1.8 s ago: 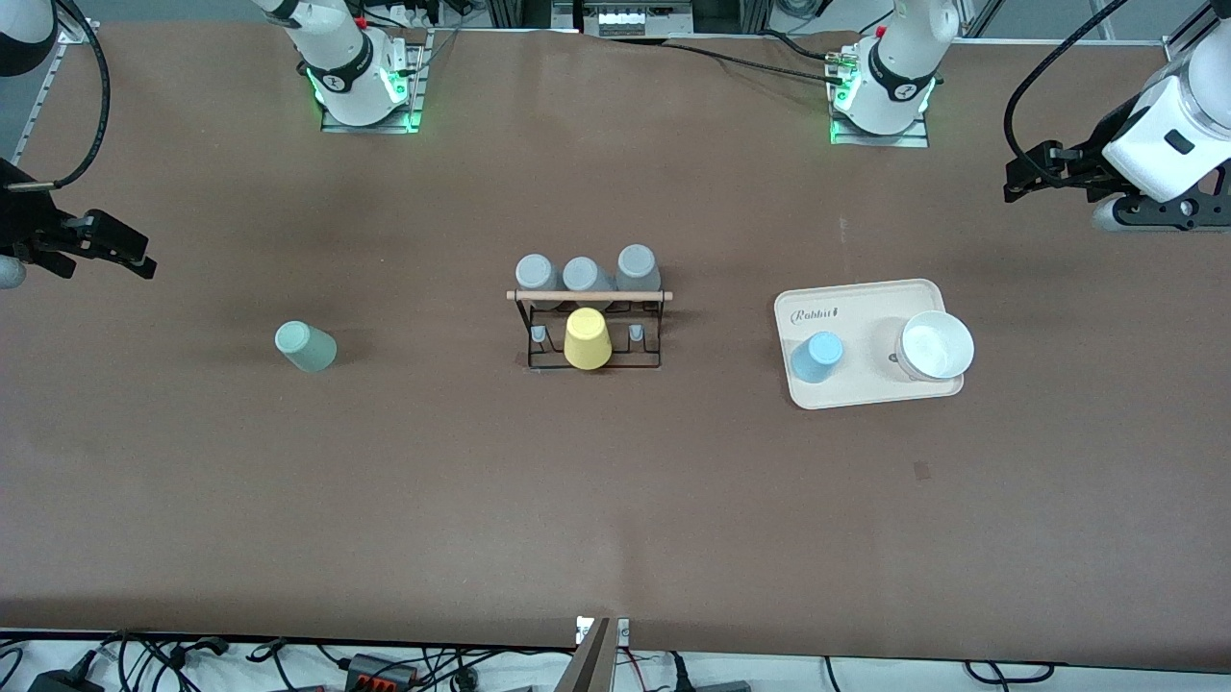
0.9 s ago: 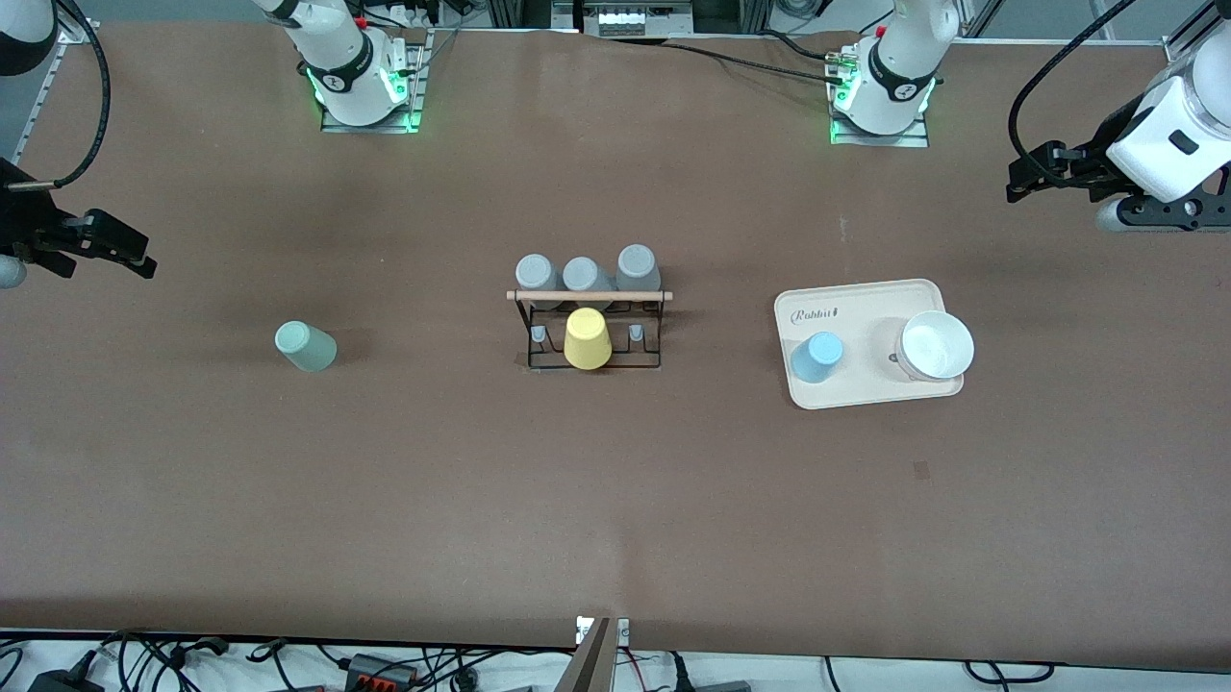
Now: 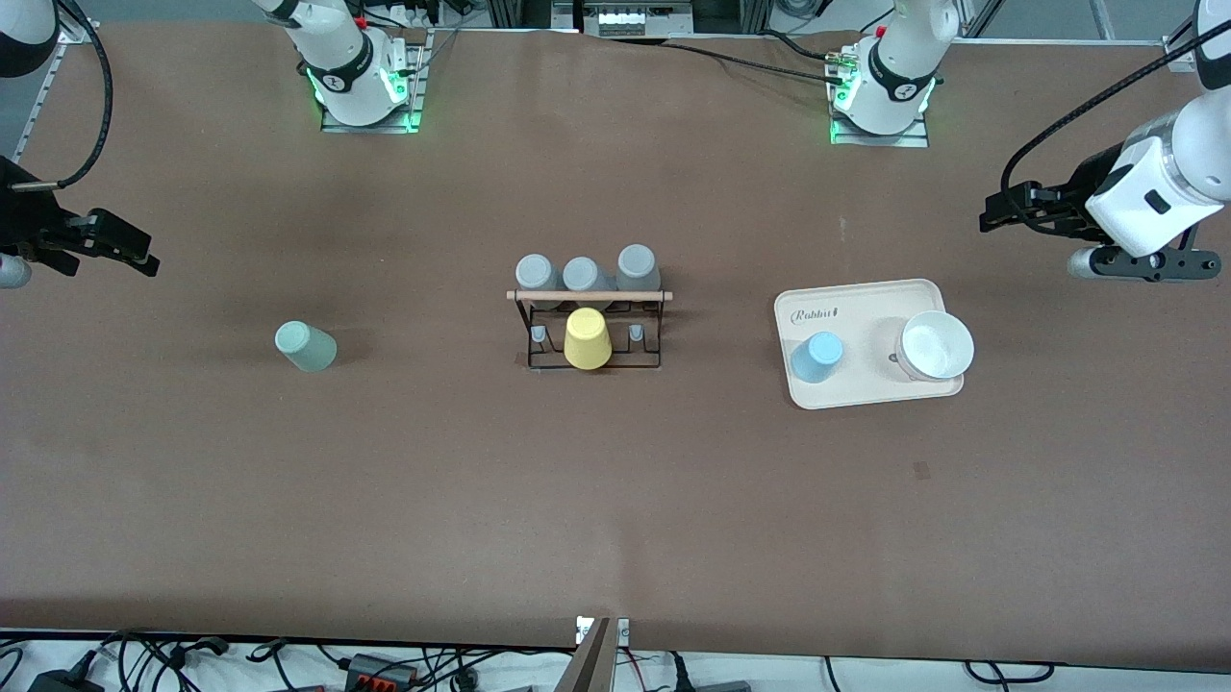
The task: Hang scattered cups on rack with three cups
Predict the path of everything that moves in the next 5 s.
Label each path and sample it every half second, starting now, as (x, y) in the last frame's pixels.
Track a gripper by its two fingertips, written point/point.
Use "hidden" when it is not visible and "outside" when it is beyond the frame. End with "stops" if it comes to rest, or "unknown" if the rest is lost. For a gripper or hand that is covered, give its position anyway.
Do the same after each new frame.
light blue cup: (818, 356) (818, 356) (818, 356) (818, 356) (818, 356) (818, 356) (812, 357) (747, 339) (672, 347) (657, 348) (647, 340)
robot's left gripper: (983, 225)/(1053, 228) (950, 265)/(1014, 269) (871, 322)/(927, 328) (819, 344)/(872, 350) (798, 345)/(849, 350) (803, 348)/(838, 352) (797, 354)/(835, 360) (737, 330)/(779, 329) (652, 346)/(689, 330) (641, 348)/(676, 331) (632, 340)/(667, 323)
robot's right gripper: (78, 269)/(152, 270) (102, 277)/(173, 276) (122, 287)/(190, 286) (127, 289)/(196, 289) (128, 290)/(196, 289) (128, 290)/(196, 290) (128, 291)/(196, 290) (135, 293)/(202, 292) (144, 306)/(211, 305) (168, 316)/(233, 314) (218, 330)/(277, 326)

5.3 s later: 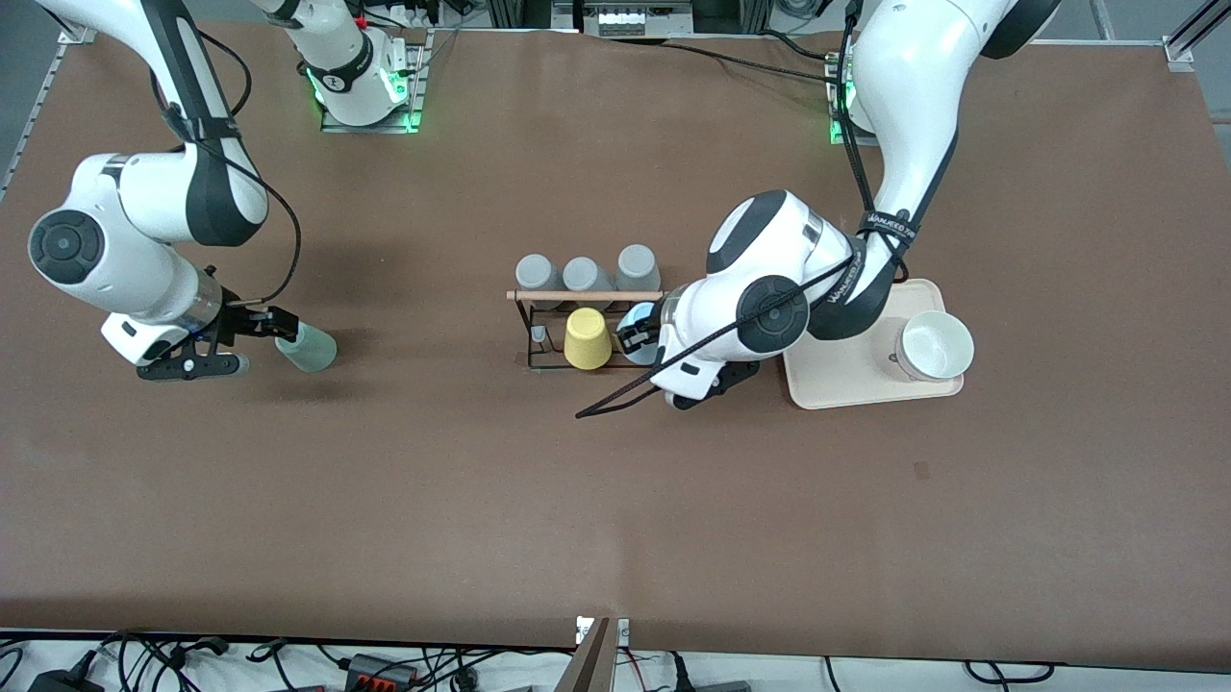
mint green cup: (306, 346) (306, 346) (306, 346) (306, 346) (306, 346) (303, 352) (312, 355) (393, 337) (475, 326) (519, 324) (526, 329)
robot's left gripper: (626, 333)/(661, 316) (641, 356)/(688, 335) (796, 393)/(849, 355) (914, 315)/(975, 277) (934, 278)/(1003, 249) (927, 250)/(1000, 233) (910, 233)/(983, 221) (951, 238)/(1025, 232) (958, 240)/(1031, 233) (977, 248)/(1050, 240) (969, 246)/(1042, 240)
robot's right gripper: (232, 340)/(289, 336) (246, 341)/(300, 339) (256, 341)/(308, 339) (263, 342)/(314, 340) (267, 342)/(316, 340) (275, 349)/(310, 347) (268, 353)/(306, 349) (366, 326)/(408, 326) (456, 303)/(497, 313) (496, 303)/(533, 318) (502, 313)/(538, 328)

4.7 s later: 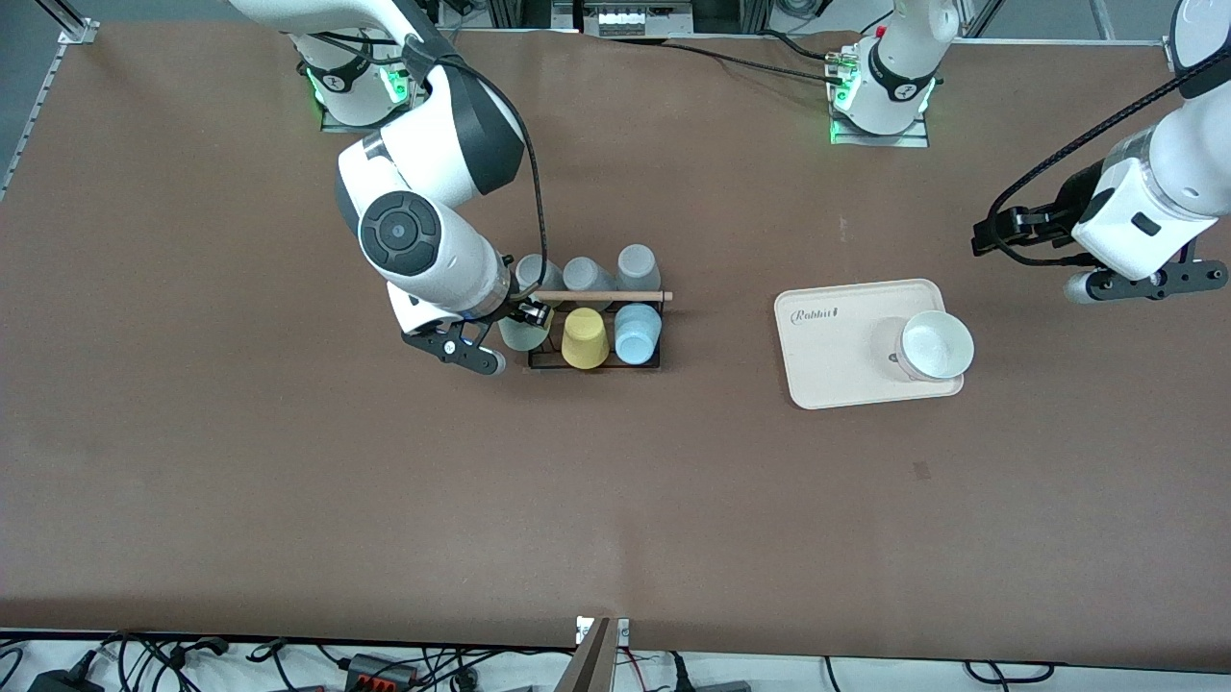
mint green cup: (523, 325) (528, 331) (533, 336) (539, 337) stops
robot's right gripper: (497, 305)/(535, 320) (504, 317)/(540, 331) (505, 321)/(543, 330) (506, 325)/(544, 332) (519, 327)/(556, 332) (512, 328)/(562, 336) (490, 343)/(548, 353) (327, 374)/(389, 382) (174, 358)/(246, 365) (74, 348)/(154, 350) (60, 324)/(140, 325)

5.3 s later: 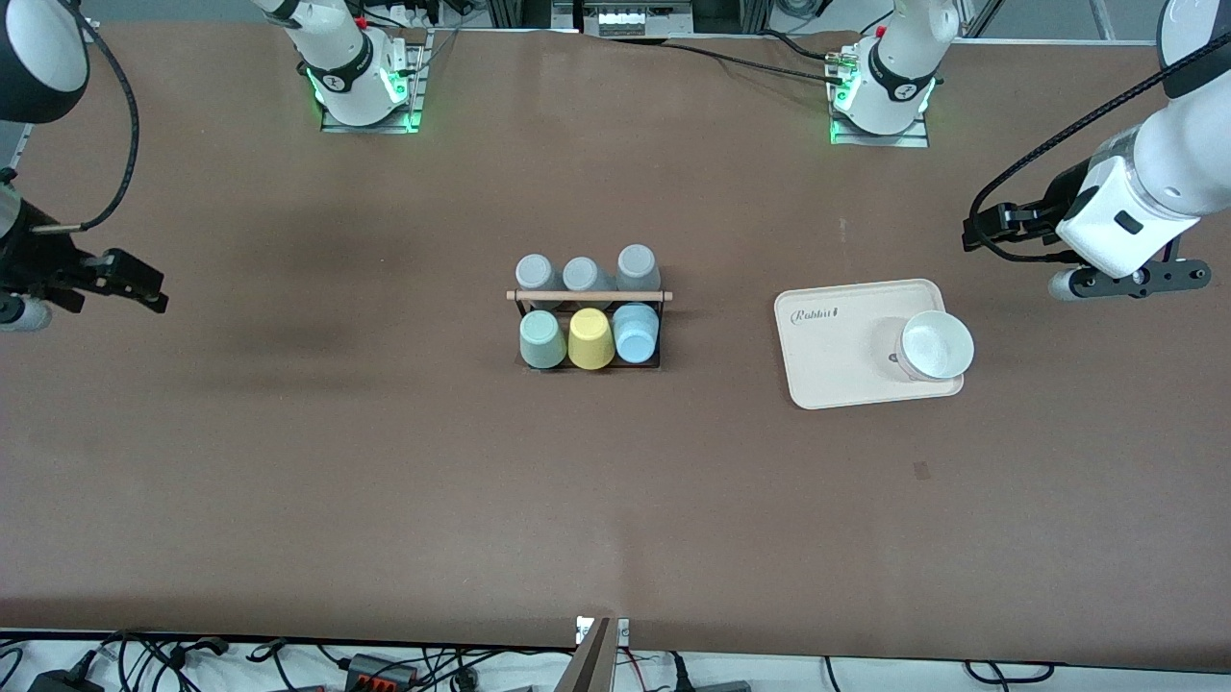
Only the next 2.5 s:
robot's right gripper: (85, 304)/(162, 304) (98, 276)/(172, 276) (87, 262)/(162, 263) stops

